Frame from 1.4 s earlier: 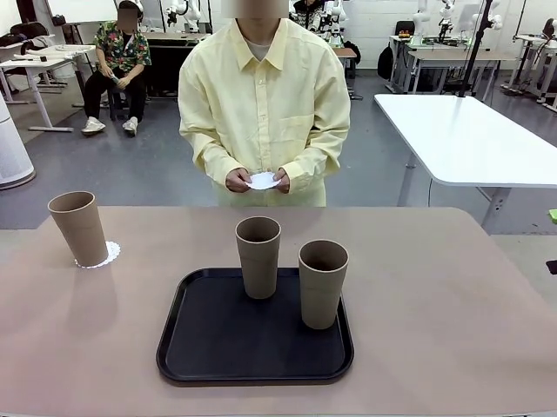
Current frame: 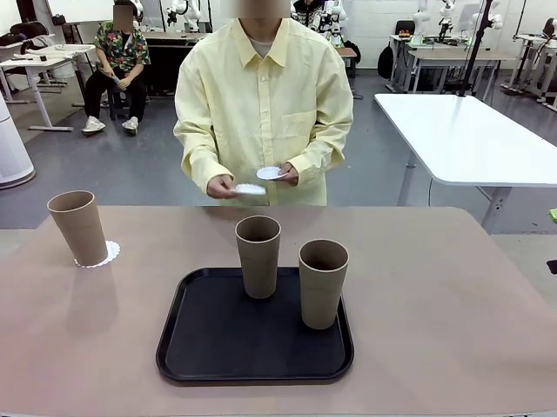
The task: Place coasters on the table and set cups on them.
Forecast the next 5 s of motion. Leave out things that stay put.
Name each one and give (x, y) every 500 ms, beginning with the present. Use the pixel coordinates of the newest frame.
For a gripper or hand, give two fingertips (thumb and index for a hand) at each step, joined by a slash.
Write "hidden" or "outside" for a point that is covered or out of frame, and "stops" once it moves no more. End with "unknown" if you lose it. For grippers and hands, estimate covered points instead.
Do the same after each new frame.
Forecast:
white paper coaster: (249, 189) (255, 206) (261, 223) (265, 234) stops
white paper coaster: (271, 173) (265, 176) (259, 178) (255, 180) (252, 179) (249, 179) (257, 178) (260, 179) stops
hand on the left: (233, 187)/(237, 193) (237, 184)/(239, 191) (241, 181)/(242, 190) (243, 180)/(243, 188) (242, 180)/(241, 187) (240, 181)/(239, 186) (249, 180)/(247, 185) (253, 180)/(251, 185) stops
hand on the right: (278, 173)/(274, 179) (272, 174)/(270, 181) (266, 176)/(267, 182) (261, 177)/(263, 183) (258, 177)/(261, 184) (256, 178)/(258, 184) (264, 178)/(265, 184) (268, 179)/(268, 184) stops
robot's left gripper: outside outside outside outside outside outside outside (29, 166)/(27, 162) (88, 195)/(82, 175) (95, 209)/(91, 186) (105, 213)/(104, 191)

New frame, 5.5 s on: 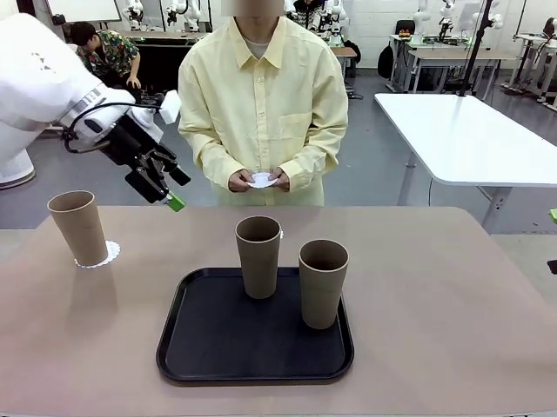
robot's left gripper: (180, 209)/(187, 185) (185, 215)/(190, 189) (186, 214)/(191, 188) (186, 214)/(191, 189) (197, 253)/(202, 225) (207, 257)/(210, 229) (222, 256)/(224, 232) (232, 267)/(235, 241) (237, 273)/(240, 248) (240, 279)/(244, 255) (244, 288)/(248, 263)

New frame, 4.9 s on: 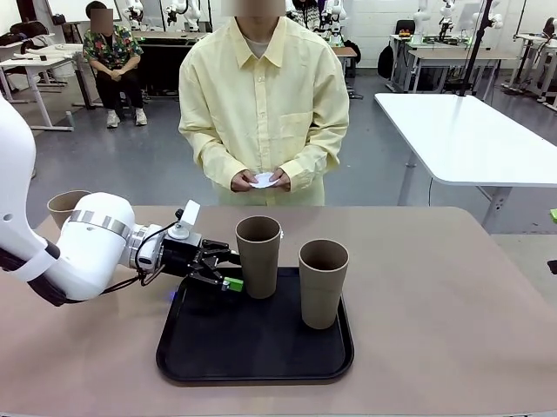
brown cup: (259, 256) (259, 256) (260, 257) (262, 258) (263, 259) (263, 261) (263, 248) (266, 198) (267, 177) (267, 174) (269, 185)
robot's left gripper: (243, 287)/(247, 262) (248, 289)/(253, 265) (255, 292)/(262, 266) (260, 292)/(267, 265) (268, 288)/(272, 271) (268, 292)/(274, 270) (257, 282)/(271, 261) (259, 221)/(276, 207) (256, 203)/(276, 196) (258, 202)/(278, 195) (260, 218)/(281, 206)

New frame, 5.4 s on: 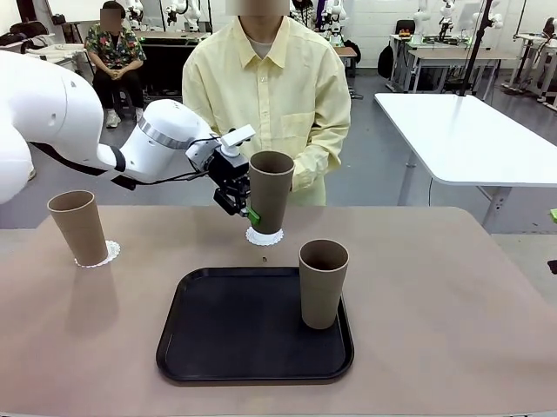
brown cup: (270, 191) (265, 177) (266, 173) (264, 171) (266, 172) (266, 173) (264, 182) (261, 190) (262, 195) (263, 199) (264, 201)
robot's left gripper: (260, 224)/(284, 210) (256, 204)/(278, 191) (259, 204)/(280, 192) (260, 200)/(277, 186) (264, 200)/(278, 186) (264, 201)/(278, 187) (261, 209)/(276, 196) (256, 217)/(273, 204) (257, 222)/(275, 209) (257, 226)/(275, 213) (257, 231)/(276, 219)

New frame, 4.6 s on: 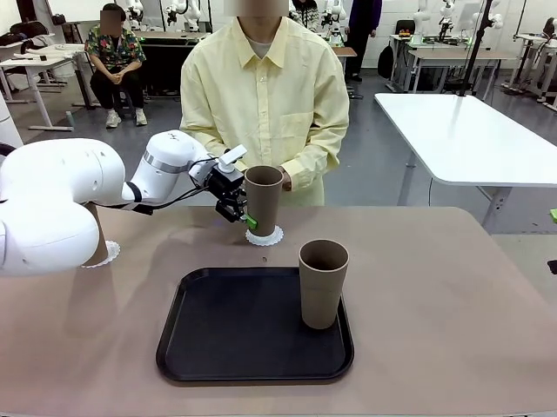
brown cup: (263, 200) (264, 202) (266, 202) (264, 203) (265, 201) (270, 199) stops
robot's left gripper: (257, 227)/(275, 214) (257, 232)/(276, 219) (259, 230)/(278, 217) (255, 231)/(275, 218) (257, 229)/(276, 215) (264, 226)/(281, 211) stops

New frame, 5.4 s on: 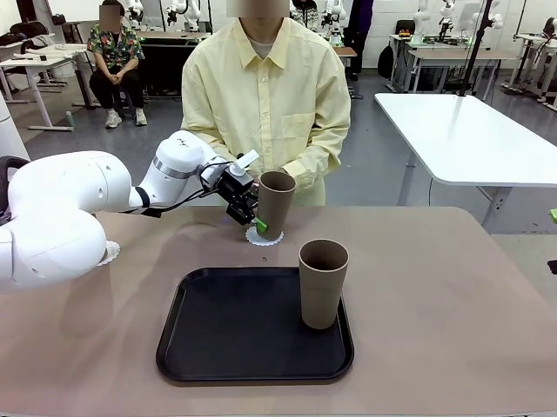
robot's left gripper: (267, 230)/(282, 217) (264, 230)/(282, 216) (264, 231)/(282, 217) (264, 231)/(283, 216) (264, 231)/(282, 216) (264, 228)/(281, 214) (261, 227)/(278, 213) (261, 228)/(277, 214) (256, 226)/(272, 212) (251, 224)/(266, 211) (245, 223)/(260, 211)

